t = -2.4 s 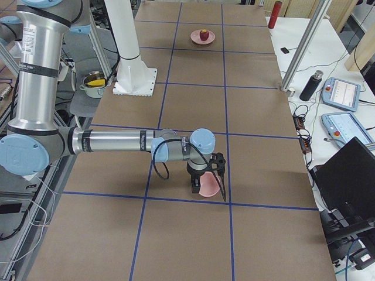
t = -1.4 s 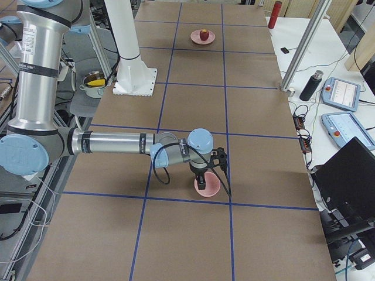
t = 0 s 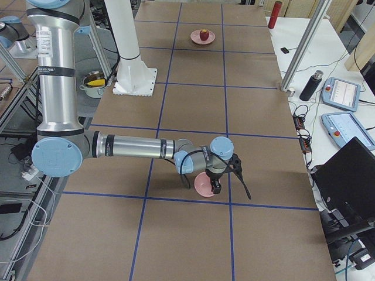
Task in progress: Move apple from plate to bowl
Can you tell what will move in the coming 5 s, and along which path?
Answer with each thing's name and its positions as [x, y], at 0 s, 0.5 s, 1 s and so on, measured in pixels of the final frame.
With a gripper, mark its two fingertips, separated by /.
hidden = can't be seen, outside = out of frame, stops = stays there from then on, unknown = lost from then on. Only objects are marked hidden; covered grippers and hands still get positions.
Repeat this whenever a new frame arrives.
pink bowl: [207, 184] [207, 184] [207, 184] [207, 184] [207, 184] [207, 184] [207, 180] [208, 165] [207, 145] [206, 121] [204, 98]
robot's right gripper: [208, 172]/[213, 190] [206, 179]/[210, 197] [206, 181]/[210, 199] [206, 181]/[210, 199] [206, 182]/[210, 199] [207, 188]/[208, 196] [209, 192]/[209, 193] [215, 178]/[216, 179] [210, 154]/[210, 155] [209, 127]/[209, 128] [204, 102]/[204, 102]

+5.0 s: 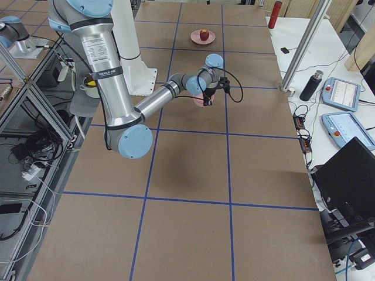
pink bowl: [204, 98] [206, 89] [208, 80] [209, 79] [210, 81] stops
red apple: [204, 35] [204, 35] [204, 35] [204, 35] [204, 35] [204, 35] [204, 35] [204, 35] [204, 35] [206, 40] [209, 45]
robot's left gripper: [209, 2]/[206, 7] [209, 15]/[207, 20] [207, 18]/[205, 24] [205, 22]/[203, 27] [204, 25]/[202, 30] [204, 28]/[201, 33] [203, 29]/[201, 35] [203, 31]/[201, 36] [203, 32]/[201, 37] [203, 33]/[201, 37] [207, 35]/[206, 39]
robot's right gripper: [204, 104]/[204, 104] [202, 89]/[202, 90] [207, 84]/[207, 84] [210, 84]/[210, 85] [211, 85]/[211, 86] [211, 84]/[211, 85] [210, 74]/[211, 82] [210, 74]/[210, 85] [211, 80]/[211, 91] [212, 93]/[214, 106] [211, 115]/[215, 128]

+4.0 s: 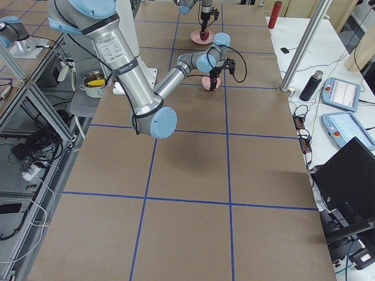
red apple: [204, 35] [206, 40] [208, 45] [211, 52] [215, 70] [212, 76] [211, 79] [211, 80] stops
robot's left gripper: [203, 32]/[201, 37] [203, 33]/[201, 37] [207, 35]/[206, 38] [207, 50]/[208, 54] [211, 68]/[213, 74] [208, 74]/[210, 80] [206, 76]/[208, 83] [206, 75]/[208, 83] [205, 59]/[205, 67] [212, 30]/[209, 37] [218, 11]/[214, 16]
robot's right gripper: [210, 79]/[211, 91] [212, 93]/[214, 105] [212, 113]/[215, 127] [207, 139]/[213, 153] [205, 150]/[211, 165] [204, 150]/[211, 166] [204, 151]/[210, 166] [204, 151]/[210, 166] [205, 150]/[211, 165] [204, 154]/[210, 170] [202, 161]/[208, 178]

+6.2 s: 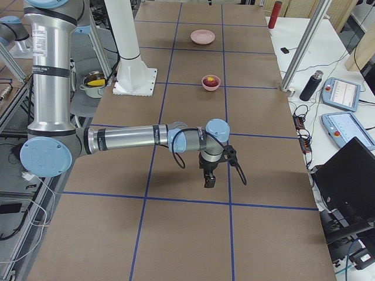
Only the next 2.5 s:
robot's left gripper: [209, 2]/[208, 7] [205, 1]/[204, 6] [203, 3]/[202, 8] [199, 5]/[198, 11] stops

